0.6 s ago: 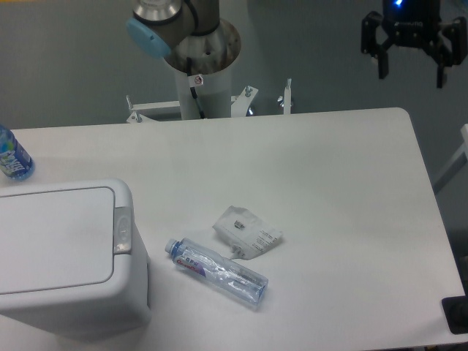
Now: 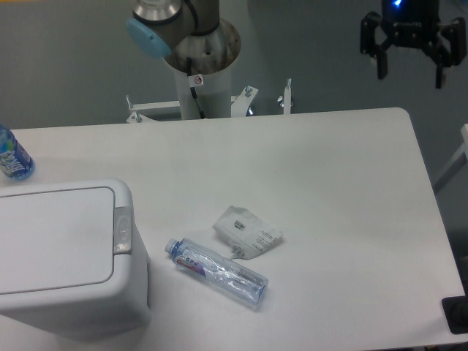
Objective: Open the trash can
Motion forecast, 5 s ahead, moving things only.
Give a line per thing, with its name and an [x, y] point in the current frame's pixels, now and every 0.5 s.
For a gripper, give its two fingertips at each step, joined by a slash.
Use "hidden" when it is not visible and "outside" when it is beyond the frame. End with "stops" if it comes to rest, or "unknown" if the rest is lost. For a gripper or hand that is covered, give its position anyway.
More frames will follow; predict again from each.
gripper: [441, 89]/[386, 81] [412, 110]/[354, 105] [351, 159]/[292, 155] [253, 215]/[194, 217] [195, 245]/[135, 245] [187, 249]/[128, 248] [187, 249]/[128, 248] [181, 249]/[123, 248] stops

